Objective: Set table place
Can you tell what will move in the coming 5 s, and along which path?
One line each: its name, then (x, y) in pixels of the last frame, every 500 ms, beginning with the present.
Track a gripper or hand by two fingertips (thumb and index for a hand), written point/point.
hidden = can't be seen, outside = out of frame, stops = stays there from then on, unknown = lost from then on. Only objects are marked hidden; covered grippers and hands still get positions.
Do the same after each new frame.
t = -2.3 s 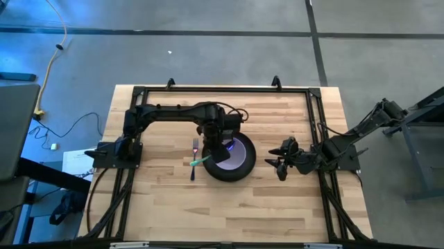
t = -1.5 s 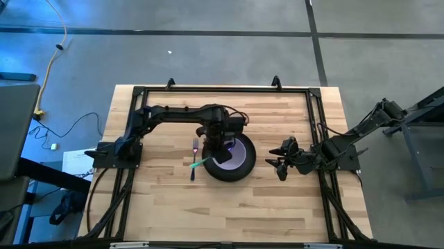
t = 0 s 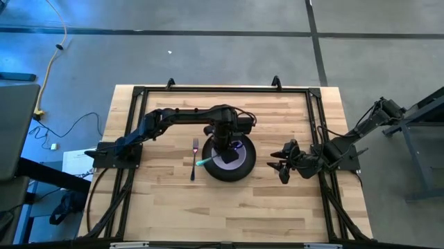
robot's left gripper: (218, 155)/(218, 155) (218, 156)/(218, 156) (218, 156)/(218, 156) (218, 156)/(218, 156) (218, 157)/(218, 157) (217, 157)/(218, 158) (220, 155)/(221, 157) (225, 151)/(226, 153) (225, 149)/(226, 152) (241, 135)/(242, 138) (245, 122)/(246, 124)

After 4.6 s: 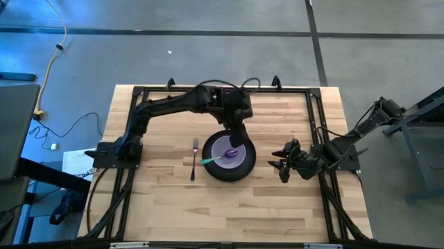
robot's left gripper: (244, 132)/(245, 134) (245, 121)/(246, 124) (237, 105)/(237, 108) (210, 83)/(210, 87) (186, 89)/(187, 92) (203, 108)/(204, 112) (205, 148)/(203, 152) (208, 160)/(205, 163) (193, 127)/(192, 131) (186, 127)/(186, 130) (176, 127)/(176, 130)
robot's right gripper: (268, 162)/(271, 154) (267, 162)/(271, 154) (267, 162)/(271, 154) (266, 157)/(270, 150) (265, 156)/(269, 147) (265, 153)/(270, 145) (265, 153)/(270, 145) (263, 157)/(266, 148) (262, 151)/(264, 141) (261, 143)/(262, 133) (264, 135)/(265, 126)

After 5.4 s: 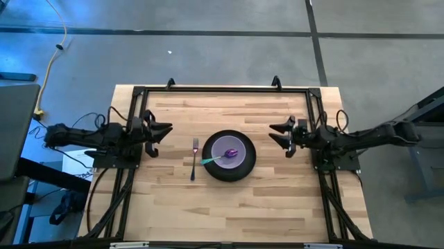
robot's right gripper: (268, 134)/(269, 126) (268, 130)/(269, 123) (266, 134)/(267, 126) (269, 131)/(270, 123) (276, 131)/(276, 121) (283, 133)/(283, 123) (294, 130)/(295, 119) (300, 128)/(301, 117) (292, 124)/(293, 115) (287, 127)/(289, 118) (282, 131)/(284, 123)

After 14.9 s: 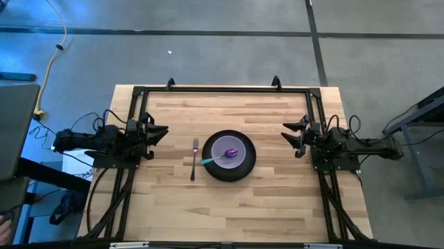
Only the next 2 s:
human hand: (2, 217)/(10, 221) (5, 218)/(14, 220) (1, 225)/(3, 229) stops

